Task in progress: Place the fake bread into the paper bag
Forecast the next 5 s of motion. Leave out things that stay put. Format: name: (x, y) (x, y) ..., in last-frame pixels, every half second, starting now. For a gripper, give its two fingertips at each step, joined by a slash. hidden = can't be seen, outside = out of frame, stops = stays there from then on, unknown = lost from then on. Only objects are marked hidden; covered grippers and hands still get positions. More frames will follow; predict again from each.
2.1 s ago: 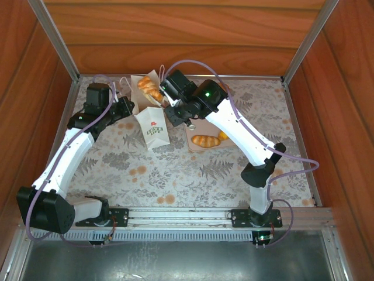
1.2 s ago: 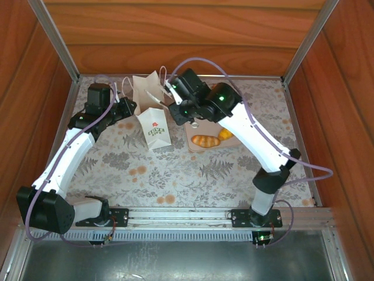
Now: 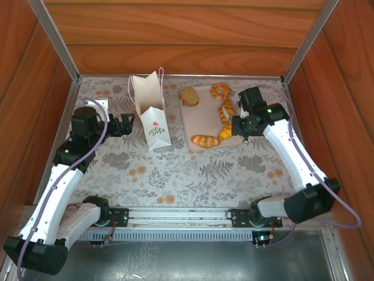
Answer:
croissant: (226, 110) (226, 110) (226, 110) (226, 110) (226, 109) (226, 107) (217, 96) (202, 78) (186, 61) (151, 60) (141, 76)
white-tipped metal tongs: (237, 122) (233, 119) (231, 119) (230, 119) (231, 119) (231, 117) (225, 110) (215, 102) (206, 94) (176, 91) (165, 101)
robot's left gripper: (114, 115)/(134, 115) (111, 116)/(133, 119) (109, 114)/(131, 118) (109, 114)/(131, 118) (109, 113)/(131, 116) (107, 112)/(129, 115) (104, 103)/(125, 104) (120, 102)/(138, 99) (123, 103)/(137, 100) (122, 103)/(131, 101) (121, 103)/(129, 102)
robot's right gripper: (233, 129)/(245, 129) (230, 124)/(242, 124) (226, 125)/(238, 125) (226, 126)/(237, 126) (227, 128)/(235, 127) (228, 123)/(234, 123) (227, 122)/(233, 122) (223, 114)/(230, 113) (209, 99)/(216, 97) (175, 98)/(181, 94) (161, 107)/(167, 103)

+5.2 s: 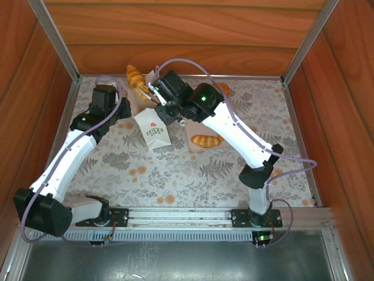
croissant: (137, 83) (141, 88) (144, 93) (150, 104) (153, 108) stops
white-tipped metal tongs: (161, 105) (163, 107) (165, 109) (164, 110) (165, 109) (179, 105) (209, 107) (221, 116) (211, 116) (207, 113) (203, 110)
robot's left gripper: (120, 104)/(129, 102) (118, 105)/(127, 104) (118, 105)/(127, 104) (118, 105)/(127, 104) (118, 105)/(127, 104) (120, 104)/(132, 102) (108, 105)/(128, 104) (102, 112)/(122, 110) (102, 107)/(122, 106) (103, 106)/(124, 104) (105, 105)/(125, 103)
robot's right gripper: (163, 110)/(168, 106) (170, 114)/(174, 109) (172, 114)/(176, 108) (170, 115)/(178, 106) (170, 115)/(178, 106) (175, 108)/(184, 100) (212, 112)/(223, 107) (219, 123)/(229, 120) (208, 123)/(217, 120) (205, 119)/(216, 116) (201, 116)/(212, 112)

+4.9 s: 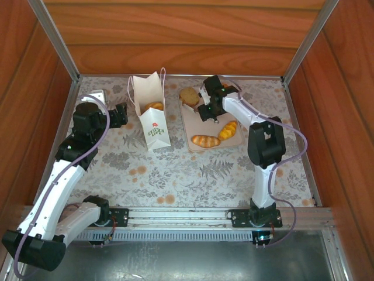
bread slice: (189, 97) (189, 98) (190, 99) (191, 101) (192, 107) (194, 105) (196, 101) (199, 94) (193, 74) (172, 58) (137, 56)
white-tipped metal tongs: (203, 110) (203, 110) (203, 110) (203, 111) (207, 113) (210, 112) (214, 110) (219, 108) (218, 96) (202, 85) (171, 83)
robot's left gripper: (105, 105)/(125, 104) (106, 104)/(126, 103) (105, 104)/(125, 102) (104, 104)/(124, 102) (104, 104)/(124, 102) (104, 104)/(124, 102) (104, 99)/(124, 97) (112, 100)/(131, 97) (116, 102)/(134, 98) (121, 101)/(134, 96) (123, 101)/(133, 97)
robot's right gripper: (202, 117)/(213, 113) (198, 114)/(208, 111) (201, 116)/(207, 114) (206, 117)/(211, 115) (209, 119)/(214, 117) (210, 119)/(214, 117) (214, 116)/(218, 115) (218, 113)/(223, 112) (217, 102)/(222, 102) (205, 86)/(210, 85) (170, 91)/(175, 89)

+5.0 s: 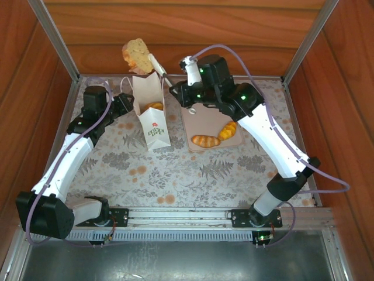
bread slice: (137, 56) (137, 73) (146, 84) (154, 90) (154, 97) (154, 104) stops
white-tipped metal tongs: (171, 83) (167, 97) (173, 105) (179, 108) (179, 107) (178, 106) (197, 112) (228, 123) (240, 129) (240, 132) (239, 133)
robot's left gripper: (123, 101)/(133, 97) (125, 104)/(135, 99) (123, 105)/(132, 101) (123, 106)/(132, 102) (122, 106)/(132, 102) (123, 106)/(133, 102) (121, 102)/(134, 97) (107, 105)/(125, 101) (101, 115)/(123, 114) (103, 115)/(125, 117) (97, 114)/(117, 112)
robot's right gripper: (171, 90)/(175, 89) (165, 102)/(169, 102) (171, 111)/(176, 110) (180, 114)/(185, 113) (179, 115)/(186, 113) (178, 114)/(185, 112) (189, 103)/(196, 100) (221, 121)/(230, 119) (238, 141)/(246, 142) (238, 142)/(247, 144) (233, 141)/(244, 144)

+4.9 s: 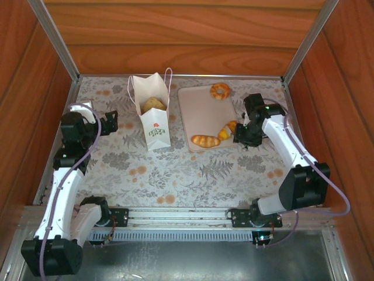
yellow braided bread: (227, 131) (226, 129) (225, 128) (219, 116) (211, 98) (203, 80) (178, 67) (153, 67) (150, 80) (153, 94) (150, 101)
white-tipped metal tongs: (240, 134) (235, 131) (233, 130) (229, 125) (224, 115) (218, 105) (197, 95) (176, 93) (171, 100) (174, 107) (174, 107)
robot's left gripper: (96, 114)/(117, 112) (97, 114)/(117, 111) (97, 113)/(116, 110) (96, 113)/(115, 110) (101, 110)/(118, 108) (116, 106)/(133, 104) (122, 102)/(139, 99) (124, 102)/(140, 99) (126, 105)/(137, 103) (127, 105)/(135, 103) (126, 105)/(134, 103)
robot's right gripper: (234, 141)/(245, 144) (230, 140)/(240, 142) (229, 136)/(237, 139) (231, 136)/(237, 138) (232, 127)/(238, 128) (221, 113)/(226, 113) (197, 100)/(201, 99) (173, 96)/(177, 95) (169, 106)/(174, 104) (174, 113)/(179, 111) (174, 114)/(181, 110)

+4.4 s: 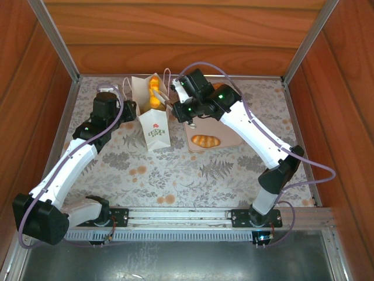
yellow braided bread: (154, 93) (151, 99) (147, 106) (146, 109) stops
white-tipped metal tongs: (174, 107) (174, 107) (174, 108) (182, 105) (205, 107) (231, 127) (235, 141) (228, 142) (222, 142) (218, 143) (219, 142)
robot's left gripper: (127, 105)/(135, 103) (126, 105)/(134, 103) (126, 105)/(134, 103) (127, 105)/(136, 103) (116, 101)/(132, 99) (102, 101)/(120, 98) (102, 104)/(120, 100) (105, 106)/(123, 103) stops
robot's right gripper: (173, 113)/(178, 111) (174, 114)/(181, 111) (173, 114)/(183, 109) (175, 108)/(185, 104) (201, 113)/(212, 109) (232, 136)/(245, 133) (229, 150)/(239, 145) (225, 154)/(234, 145) (223, 150)/(232, 139) (221, 151)/(229, 141) (221, 150)/(227, 143)

